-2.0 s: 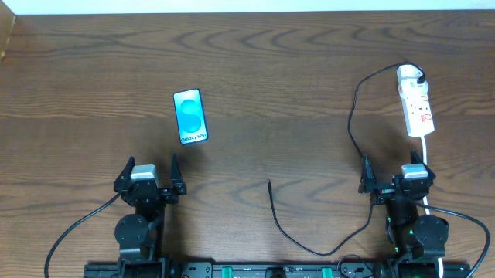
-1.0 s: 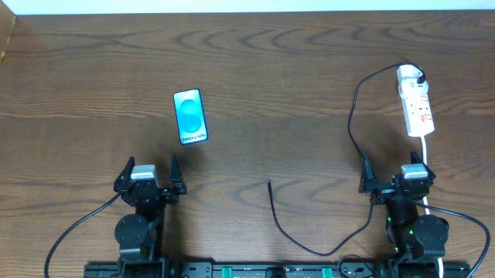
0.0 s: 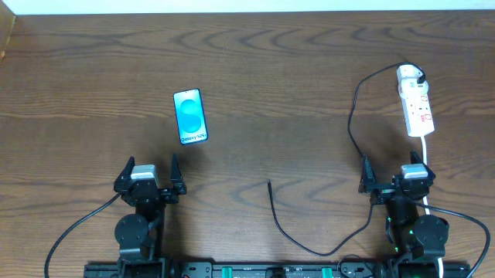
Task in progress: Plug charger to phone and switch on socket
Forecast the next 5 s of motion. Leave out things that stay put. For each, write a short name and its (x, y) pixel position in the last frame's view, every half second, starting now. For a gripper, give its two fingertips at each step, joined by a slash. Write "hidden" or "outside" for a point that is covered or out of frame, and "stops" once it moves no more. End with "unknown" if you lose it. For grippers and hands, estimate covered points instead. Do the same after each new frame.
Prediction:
robot's left gripper: (135, 158)/(173, 156) (135, 158)/(173, 156) (135, 158)/(173, 156) (135, 158)/(173, 156) (135, 158)/(173, 156) (135, 158)/(173, 156) (135, 159)/(173, 156) (130, 147)/(170, 144) (127, 122)/(167, 120) (125, 98)/(164, 93) (129, 99)/(167, 90)

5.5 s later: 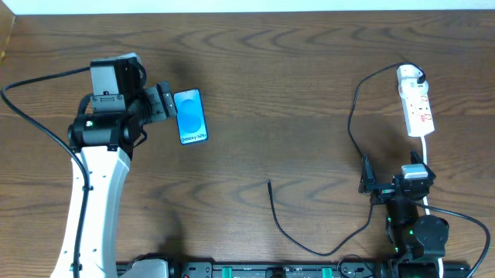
robot's left gripper: (130, 103)/(168, 95) (138, 99)/(174, 91) (157, 96)/(192, 89) (161, 105)/(195, 98) (160, 106)/(196, 98) (159, 108)/(196, 100) (162, 101)/(198, 93) (164, 99)/(199, 91) (167, 110)/(201, 102) (170, 116)/(203, 108) (173, 113)/(205, 106)

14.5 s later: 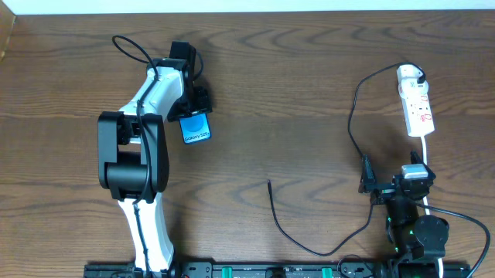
blue-screen Galaxy phone: (193, 116) (205, 109) (216, 102) (243, 96) (250, 92) (255, 89) stops
robot's left gripper: (180, 117)/(203, 112) (175, 103)/(200, 97) (201, 98)/(223, 86) (240, 101)/(250, 76) (251, 101)/(255, 70) (253, 100)/(256, 68) stops

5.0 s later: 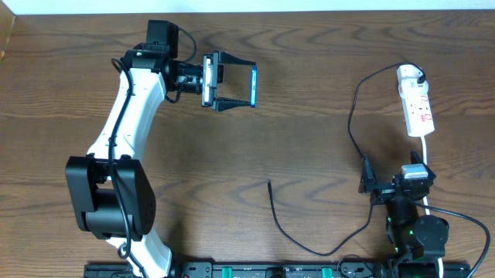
blue-screen Galaxy phone: (254, 86) (252, 87) (241, 92) (231, 93) (227, 93) (227, 93) (227, 93) (228, 93) (228, 94) (241, 99) (253, 100)
robot's left gripper: (251, 99)/(254, 66) (249, 100)/(253, 68) (236, 102)/(243, 74) (226, 103)/(235, 77) (224, 103)/(233, 77) (223, 103)/(232, 77) (223, 103)/(232, 77) (223, 103)/(232, 77) (224, 104)/(233, 79) (235, 110)/(247, 85) (248, 113)/(260, 88)
robot's right gripper: (365, 156)/(409, 152) (365, 156)/(409, 152) (365, 156)/(409, 152) (369, 155)/(414, 152) (367, 154)/(412, 149) (367, 147)/(412, 139) (339, 94)/(371, 78) (302, 77)/(315, 72) (258, 95)/(274, 95) (257, 100)/(275, 101) (251, 107)/(268, 107)

